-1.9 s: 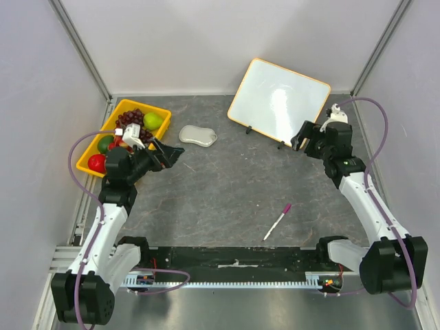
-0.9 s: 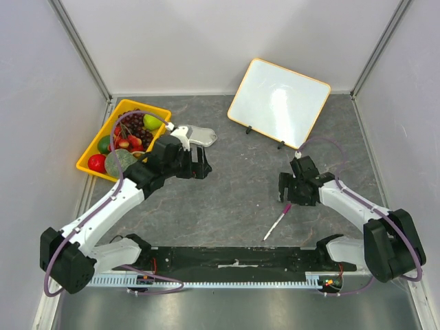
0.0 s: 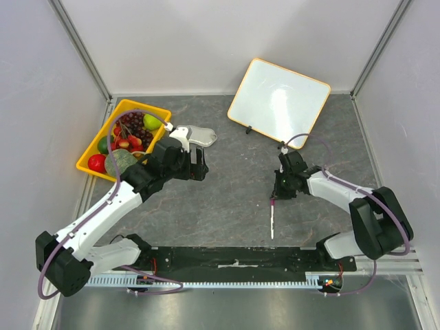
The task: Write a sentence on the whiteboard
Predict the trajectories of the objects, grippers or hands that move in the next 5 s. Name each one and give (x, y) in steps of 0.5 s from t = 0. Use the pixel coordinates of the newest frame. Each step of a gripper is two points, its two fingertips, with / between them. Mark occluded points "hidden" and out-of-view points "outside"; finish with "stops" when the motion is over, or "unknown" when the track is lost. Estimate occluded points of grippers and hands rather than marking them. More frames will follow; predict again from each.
white marker with magenta cap: (272, 219) (264, 184) (265, 172) (250, 163) (236, 156) (235, 168) (235, 173) (235, 174) (238, 174) (264, 157) (273, 158)
robot's left gripper: (185, 166)/(207, 169) (216, 164)/(232, 173) (256, 186)/(265, 195) (262, 189)/(262, 189) (234, 175)/(234, 175) (230, 190)/(230, 190) (231, 193)/(231, 193) (231, 194)/(231, 194) (229, 192)/(230, 197) (220, 168)/(233, 174) (253, 137)/(269, 142)
robot's right gripper: (273, 198)/(273, 198) (270, 161)/(270, 161) (271, 152)/(271, 152) (263, 148)/(280, 151) (245, 162)/(256, 155) (239, 177)/(238, 166) (230, 184)/(229, 179) (229, 183)/(229, 179) (229, 181)/(229, 180) (257, 161)/(258, 160) (267, 165)/(268, 164)

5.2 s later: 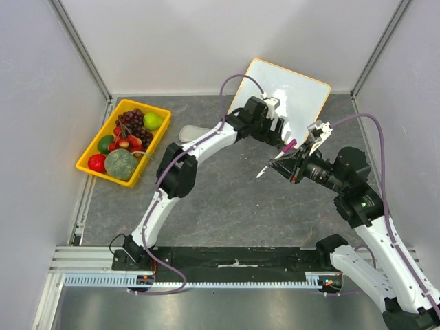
orange-framed whiteboard: (279, 103) (279, 103) (279, 103) (279, 103) (279, 103) (274, 116) (272, 134) (279, 144) stops
robot's left gripper: (264, 136)/(280, 142) (266, 146)/(280, 154) (274, 145)/(283, 151) (280, 146)/(280, 147) (278, 148)/(278, 148) (271, 161)/(271, 161) (275, 181)/(275, 181) (279, 192)/(287, 197) (250, 198)/(266, 207) (232, 186)/(248, 193) (239, 174)/(250, 179)

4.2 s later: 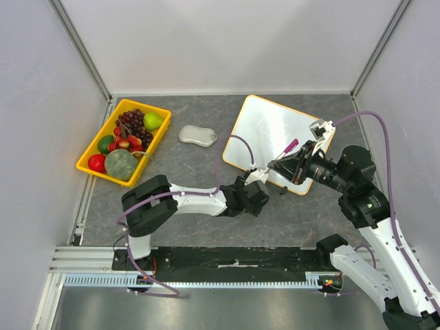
orange-framed whiteboard: (279, 145) (279, 145) (279, 144) (275, 145) (253, 154) (239, 162) (240, 168) (240, 174) stops
white marker with magenta cap: (278, 159) (277, 159) (276, 158) (275, 158) (272, 157) (271, 156) (271, 157) (271, 157) (271, 160) (270, 165) (269, 170)
robot's left gripper: (240, 196)/(257, 204) (231, 179)/(244, 185) (242, 172)/(251, 176) (245, 173)/(246, 173) (224, 187)/(225, 187) (219, 204)/(220, 204) (224, 215)/(224, 215) (221, 222)/(232, 224) (221, 229)/(242, 234) (221, 201)/(242, 207) (214, 174)/(233, 175)
robot's right gripper: (270, 163)/(271, 162) (269, 163)/(270, 162) (268, 162)/(269, 161) (267, 162)/(268, 161) (265, 159)/(266, 158) (264, 159)/(265, 159) (264, 161)/(265, 160) (264, 161)/(265, 160) (264, 160)/(265, 160) (263, 169)/(264, 168) (262, 174)/(263, 173)

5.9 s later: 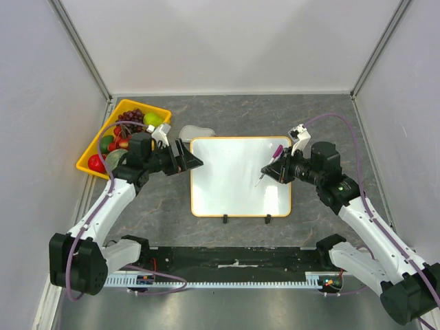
white marker with magenta cap: (269, 166) (268, 162) (267, 162) (266, 162) (266, 162) (264, 162) (263, 161) (261, 159) (259, 159) (254, 161) (248, 161)
robot's left gripper: (188, 167)/(202, 163) (185, 163)/(197, 159) (184, 165)/(196, 162) (182, 163)/(195, 160) (174, 165)/(186, 160) (176, 168)/(186, 163) (188, 168)/(197, 166) (199, 170)/(206, 171) (203, 174)/(206, 174) (205, 178)/(206, 178) (206, 180)/(207, 181)
robot's right gripper: (263, 169)/(264, 169) (263, 166)/(264, 165) (261, 165)/(262, 164) (260, 165)/(261, 165) (260, 165)/(261, 165) (259, 166)/(260, 166) (258, 165)/(259, 165) (255, 163)/(256, 162) (253, 162)/(254, 162) (248, 165)/(249, 164) (242, 165)/(243, 165)

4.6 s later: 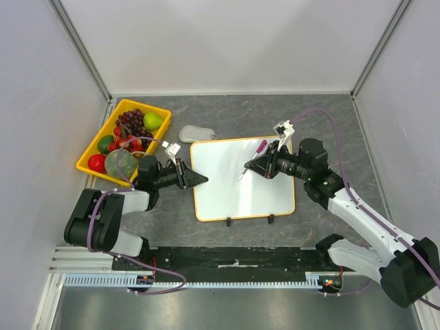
white marker with magenta cap: (252, 161) (246, 162) (243, 157) (240, 153) (236, 146) (232, 140) (230, 137) (228, 138) (225, 140) (225, 143) (227, 146)
robot's right gripper: (246, 164)/(247, 164) (241, 165)/(241, 165) (239, 159)/(240, 158) (234, 156)/(235, 156) (227, 152)/(228, 151) (227, 141)/(228, 140) (226, 138)/(227, 138) (224, 140)/(225, 139) (221, 142)/(222, 141) (220, 146)/(221, 146) (223, 149)/(225, 148)

